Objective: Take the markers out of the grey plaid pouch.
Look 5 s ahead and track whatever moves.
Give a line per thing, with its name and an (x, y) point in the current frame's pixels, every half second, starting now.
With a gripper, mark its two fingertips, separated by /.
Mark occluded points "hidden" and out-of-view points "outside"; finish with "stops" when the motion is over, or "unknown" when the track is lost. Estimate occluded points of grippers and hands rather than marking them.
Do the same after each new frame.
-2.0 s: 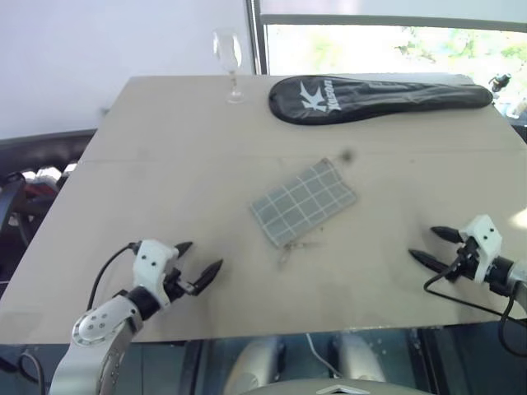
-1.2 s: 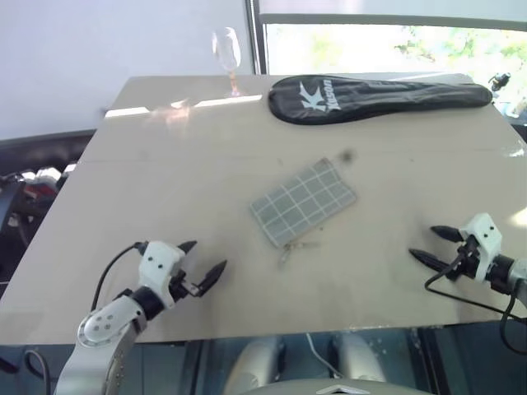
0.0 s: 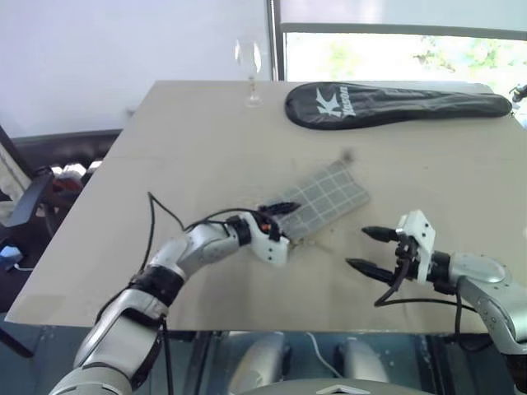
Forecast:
grey plaid pouch: (315, 202) (322, 197) (325, 198) (328, 198) (326, 197) (324, 195) (327, 196) (327, 197) (329, 199) (335, 203) (344, 207)
left gripper: (301, 205)/(298, 233) (305, 210)/(301, 215) (309, 210)/(306, 215) (310, 211)/(307, 215) (308, 209)/(305, 214) (307, 208)/(304, 213) (310, 212)/(308, 216) (311, 213)/(309, 216) (315, 214)/(312, 217) (317, 213)/(316, 217) (317, 214)/(319, 221)
right gripper: (361, 229)/(345, 260) (344, 223)/(328, 253) (328, 232)/(323, 239) (352, 220)/(351, 225) (378, 202)/(377, 207) (346, 213)/(343, 216) (340, 210)/(338, 214) (349, 204)/(347, 208) (346, 205)/(344, 209) (339, 206)/(337, 214) (342, 202)/(340, 217)

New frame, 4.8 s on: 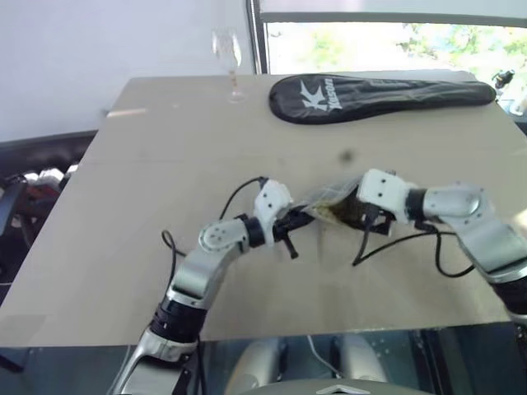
grey plaid pouch: (341, 205) (349, 211) (347, 217) (341, 220) (338, 221) (336, 221) (332, 213) (331, 206) (332, 203) (335, 205) (338, 212)
left gripper: (314, 210)/(315, 216) (323, 221)/(325, 227) (322, 228)/(324, 233) (319, 232)/(321, 237) (318, 232)/(321, 237) (312, 229)/(314, 233) (306, 224)/(309, 228) (305, 223)/(307, 226) (308, 224)/(310, 226) (313, 224)/(314, 227) (312, 212)/(319, 231)
right gripper: (340, 202)/(339, 215) (344, 203)/(340, 220) (340, 209)/(335, 226) (331, 216)/(329, 230) (329, 221)/(328, 229) (333, 220)/(332, 229) (347, 213)/(344, 229) (362, 200)/(361, 222) (363, 195)/(365, 208) (348, 204)/(349, 210) (345, 211)/(350, 226)

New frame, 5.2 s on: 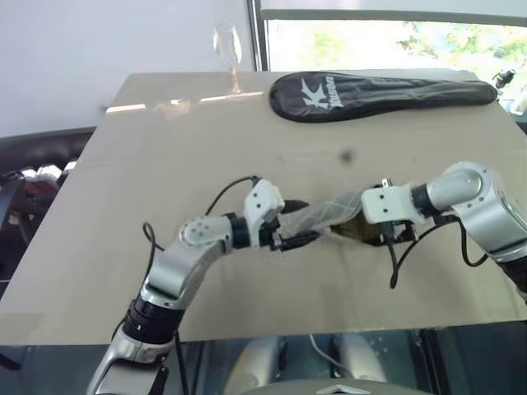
grey plaid pouch: (339, 216) (338, 213) (335, 210) (330, 204) (327, 200) (325, 198) (323, 197) (320, 196) (314, 194) stops
left gripper: (310, 204)/(321, 234) (296, 205)/(310, 236) (304, 205)/(315, 239) (310, 203)/(321, 237) (309, 194)/(323, 228) (308, 191)/(323, 220) (305, 194)/(318, 214) (303, 195)/(311, 207) (299, 195)/(302, 200) (296, 193)/(300, 197) (291, 188)/(295, 193)
right gripper: (349, 211)/(357, 233) (339, 206)/(348, 228) (332, 200)/(343, 220) (323, 192)/(336, 212) (321, 191)/(334, 212) (319, 190)/(332, 211) (318, 190)/(329, 209) (316, 189)/(326, 208) (309, 189)/(318, 208) (308, 190)/(316, 209) (306, 194)/(313, 212)

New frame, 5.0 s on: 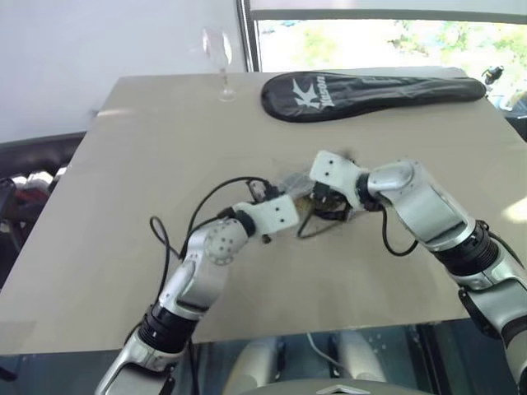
grey plaid pouch: (315, 197) (335, 203) (334, 200) (332, 198) (329, 198) (327, 196) (327, 195) (335, 192) (347, 206) (351, 218) (348, 219)
red-capped black marker: hidden (339, 202) (340, 197) (340, 192) (351, 182) (411, 151) (423, 161) (438, 146) (444, 134) (442, 135) (439, 139)
left gripper: (291, 188)/(295, 193) (300, 200)/(301, 205) (297, 200)/(299, 205) (295, 200)/(298, 206) (293, 201)/(295, 206) (287, 202)/(289, 206) (287, 202)/(289, 206) (295, 202)/(297, 206) (308, 215)/(311, 221) (316, 229)/(319, 236) (318, 235)/(319, 241)
right gripper: (306, 194)/(313, 212) (320, 200)/(324, 221) (324, 195)/(326, 210) (327, 190)/(329, 200) (341, 179)/(341, 185) (406, 147)/(404, 158) (399, 166)/(393, 191) (349, 190)/(348, 200) (345, 203)/(348, 221) (339, 215)/(346, 232) (332, 220)/(339, 233)

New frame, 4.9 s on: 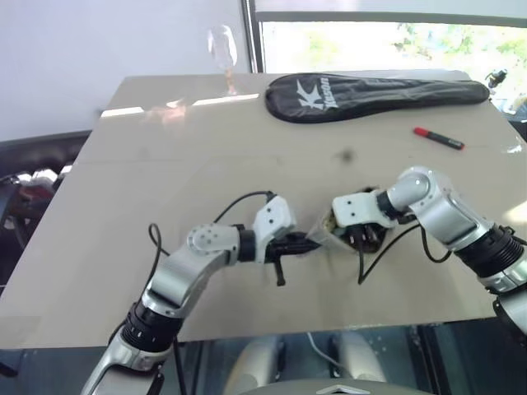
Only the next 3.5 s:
grey plaid pouch: (349, 222) (343, 207) (340, 185) (337, 170) (317, 159) (286, 163) (246, 172) (246, 174)
green marker: hidden hidden hidden hidden hidden (368, 177) (425, 200) (427, 204)
left gripper: (321, 237)/(323, 244) (305, 226)/(306, 232) (303, 204)/(304, 209) (302, 181)/(304, 185) (290, 173)/(293, 177) (256, 173)/(260, 176) (208, 189)/(217, 196) (164, 199)/(191, 224)
right gripper: (333, 221)/(341, 236) (332, 214)/(333, 221) (334, 195)/(335, 202) (324, 179)/(324, 186) (318, 168)/(317, 175) (359, 172)/(358, 179) (418, 193)/(412, 205) (411, 188)/(391, 221)

